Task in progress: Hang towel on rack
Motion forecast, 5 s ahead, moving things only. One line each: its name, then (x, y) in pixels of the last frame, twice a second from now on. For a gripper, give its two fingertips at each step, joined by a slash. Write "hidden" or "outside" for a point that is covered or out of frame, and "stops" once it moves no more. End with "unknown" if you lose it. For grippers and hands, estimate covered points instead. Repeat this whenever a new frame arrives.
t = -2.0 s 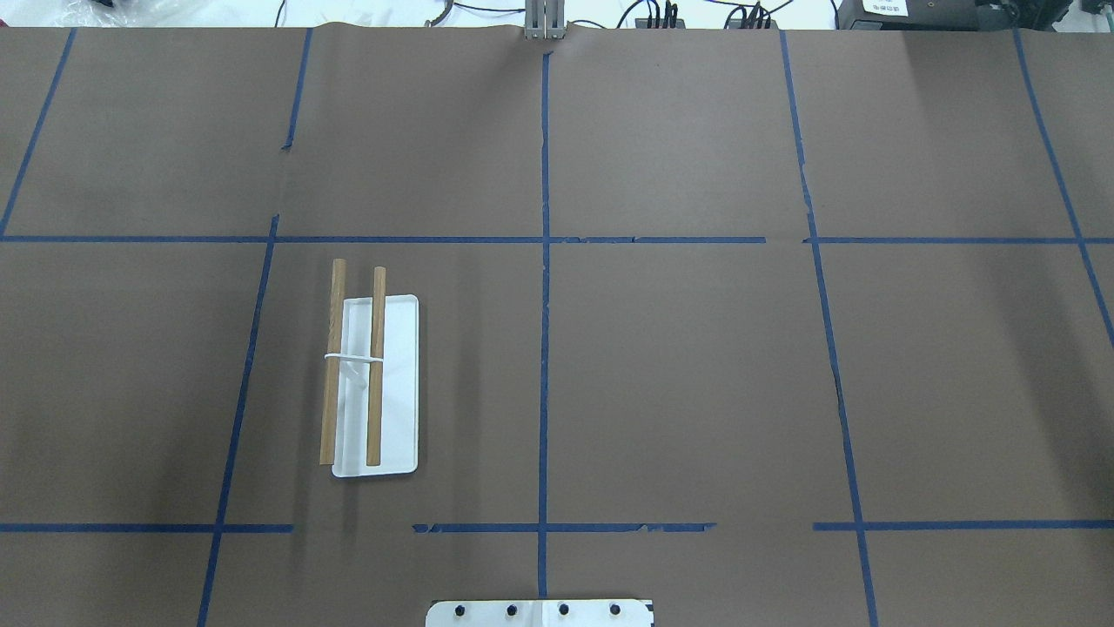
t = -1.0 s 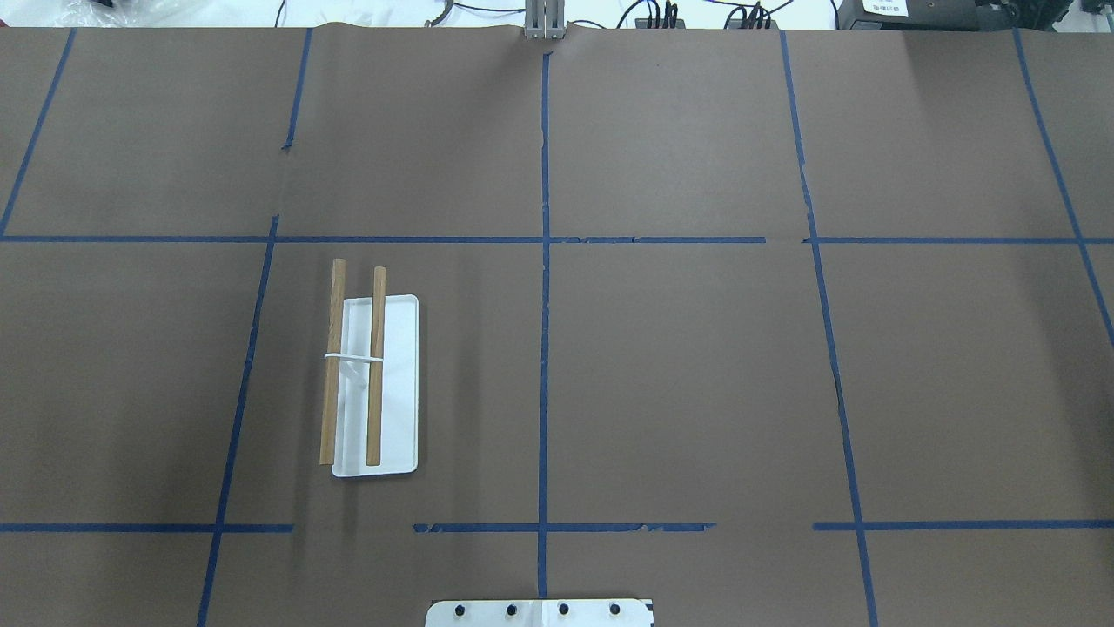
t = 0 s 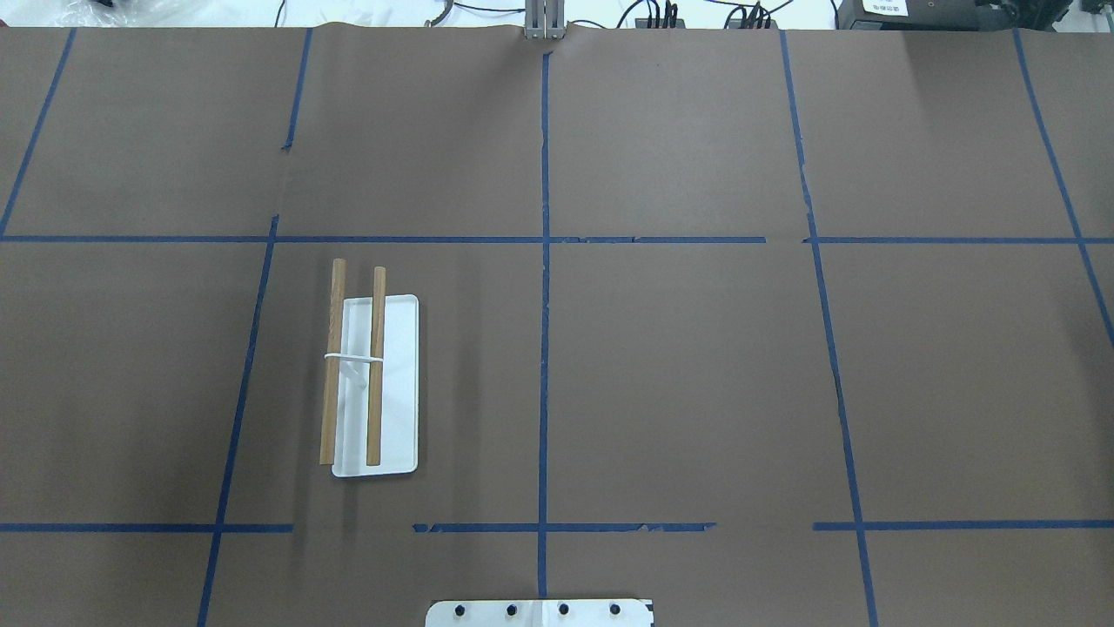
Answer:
purple towel: hidden hidden hidden hidden hidden hidden hidden hidden (1089, 92) (880, 76) (766, 100)
robot's left gripper: outside outside outside outside outside outside outside outside outside (21, 86)/(79, 67) (249, 104)/(292, 52)
robot's right gripper: outside outside outside outside outside outside outside outside (1065, 91)/(1070, 89) (859, 85)/(864, 85) (673, 140)/(679, 139)

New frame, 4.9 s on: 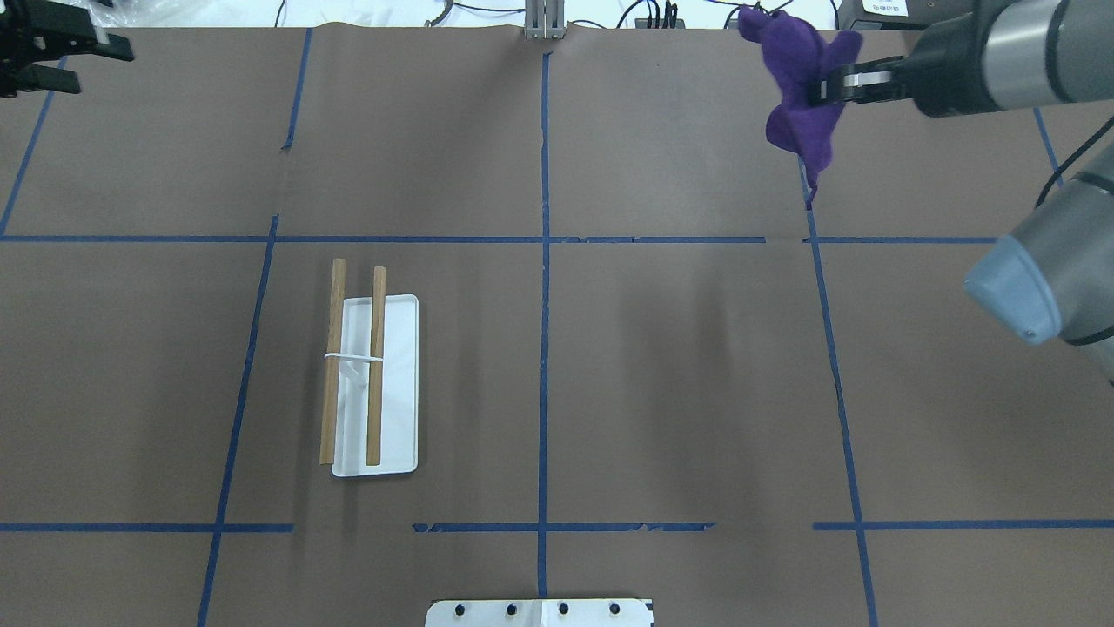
purple towel: (802, 87) (598, 165) (531, 216) (530, 223) (529, 224) (526, 222) (522, 220) (516, 222) (517, 217) (518, 234) (519, 257)
robot's left gripper: (207, 96)/(251, 49) (370, 129)/(415, 67) (436, 160)/(478, 87) (483, 187)/(525, 114) (499, 186)/(533, 127) (521, 163)/(522, 160) (523, 162)/(524, 160) (524, 161)/(525, 159) (523, 142)/(524, 139) (530, 145)/(531, 143) (529, 200)/(531, 198)
robot's right gripper: (705, 127)/(710, 127) (569, 207)/(575, 206) (542, 242)/(548, 240) (538, 249)/(544, 246) (538, 248)/(544, 245) (538, 246)/(545, 244) (531, 247)/(562, 237) (594, 273)/(660, 249) (750, 271)/(812, 251) (881, 228)/(949, 208) (977, 228)/(1052, 204)

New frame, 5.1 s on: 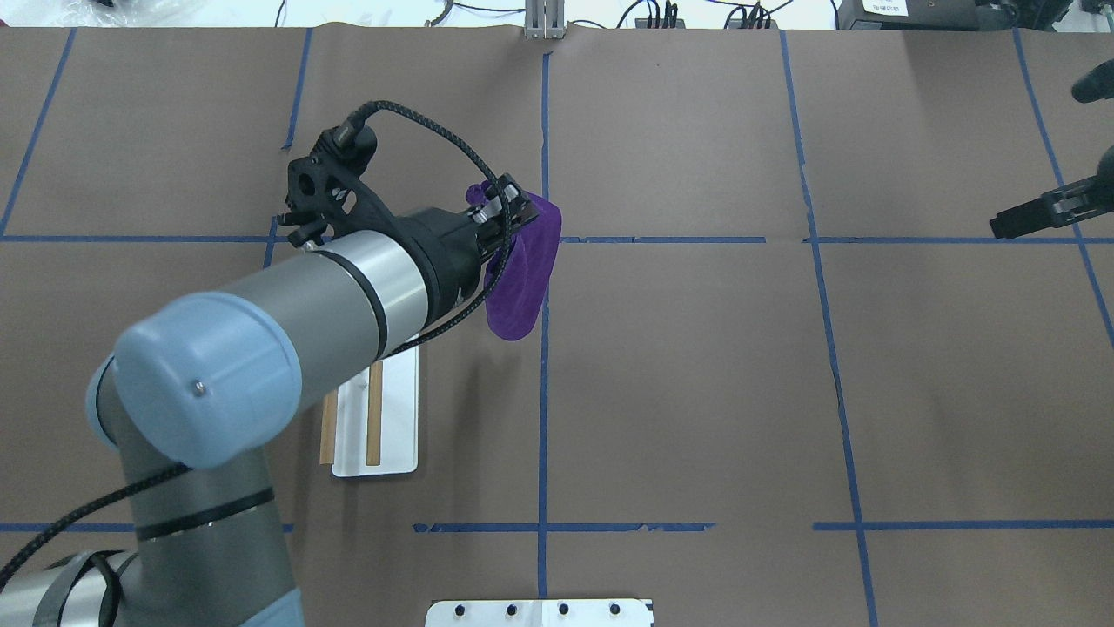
purple towel: (519, 260) (489, 303) (371, 354) (336, 360) (335, 361) (350, 365) (371, 371) stops
robot's left gripper: (526, 208)/(528, 206) (468, 258)/(470, 257) (349, 294)/(351, 292) (266, 312)/(268, 311) (249, 319)/(251, 317) (222, 325)/(263, 310) (170, 308)/(253, 293) (165, 339)/(247, 330) (6, 209)/(93, 218) outside outside
robot's right gripper: (993, 228)/(1067, 203) (1099, 238)/outside outside outside outside outside outside outside outside outside outside

